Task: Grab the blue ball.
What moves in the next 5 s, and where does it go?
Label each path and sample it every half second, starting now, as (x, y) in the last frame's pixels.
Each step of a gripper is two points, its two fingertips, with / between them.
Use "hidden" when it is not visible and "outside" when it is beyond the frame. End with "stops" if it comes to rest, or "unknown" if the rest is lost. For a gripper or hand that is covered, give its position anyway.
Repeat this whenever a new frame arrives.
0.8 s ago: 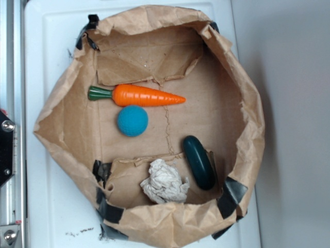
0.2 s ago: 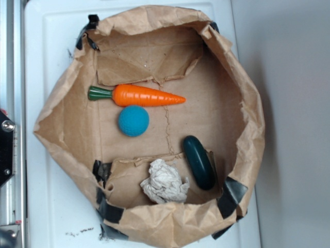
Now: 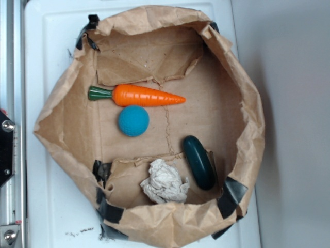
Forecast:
black robot gripper: outside outside (110, 84)/(111, 138) (121, 81)/(124, 135) (136, 75)/(144, 122) (146, 68)/(154, 111) (134, 70)/(143, 109) (132, 90)/(139, 131) (123, 99)/(126, 141) (118, 103)/(119, 144) (118, 103)/(120, 144)

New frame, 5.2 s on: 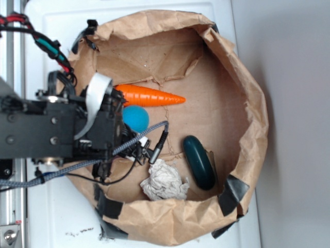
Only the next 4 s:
black robot gripper: (119, 102)/(120, 145) (129, 106)/(130, 147) (131, 103)/(131, 143) (133, 102)/(131, 141) (135, 105)/(131, 141) (136, 108)/(131, 141) (134, 109)/(130, 141) (132, 109)/(127, 141) (125, 110)/(121, 142)

